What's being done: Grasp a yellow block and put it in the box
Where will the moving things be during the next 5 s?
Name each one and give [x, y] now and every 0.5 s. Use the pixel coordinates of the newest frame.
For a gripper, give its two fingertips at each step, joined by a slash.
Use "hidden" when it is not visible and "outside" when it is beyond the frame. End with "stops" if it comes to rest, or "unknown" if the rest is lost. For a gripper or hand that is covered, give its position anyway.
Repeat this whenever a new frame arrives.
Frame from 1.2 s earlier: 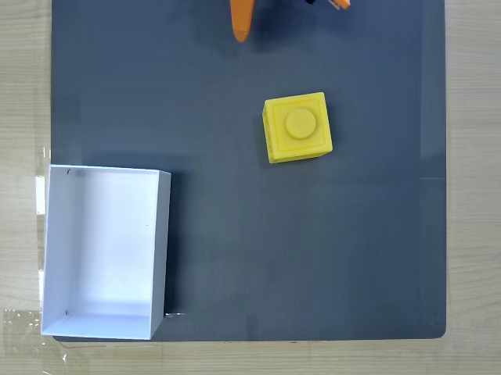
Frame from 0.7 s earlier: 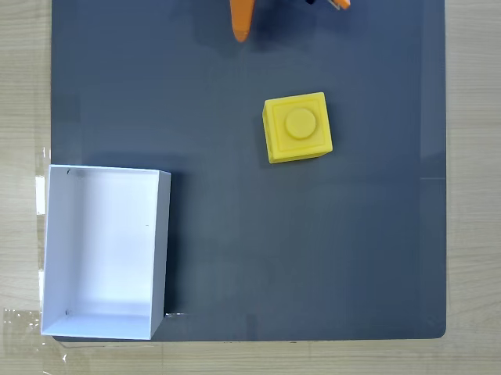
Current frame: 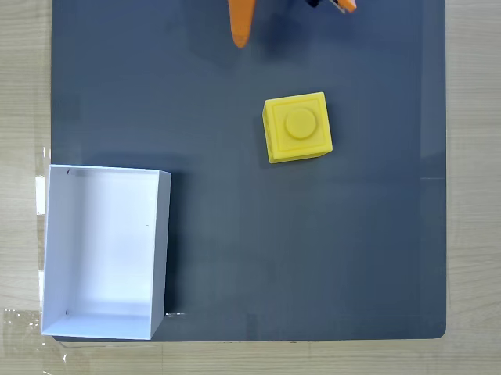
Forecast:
yellow block: [297, 128] [297, 128] [297, 128] [297, 128] [297, 161] [198, 215] [73, 273] [98, 259] [102, 270] [101, 279] [101, 279]
gripper: [240, 45]/[240, 47] [266, 60]/[270, 73] [266, 82]/[292, 147] [277, 106]/[303, 161] [279, 128]/[294, 159] [167, 249]/[163, 291] [77, 252]/[59, 289] [105, 236]/[96, 269] [104, 235]/[85, 305] [90, 239]/[61, 299] [208, 65]/[207, 68]

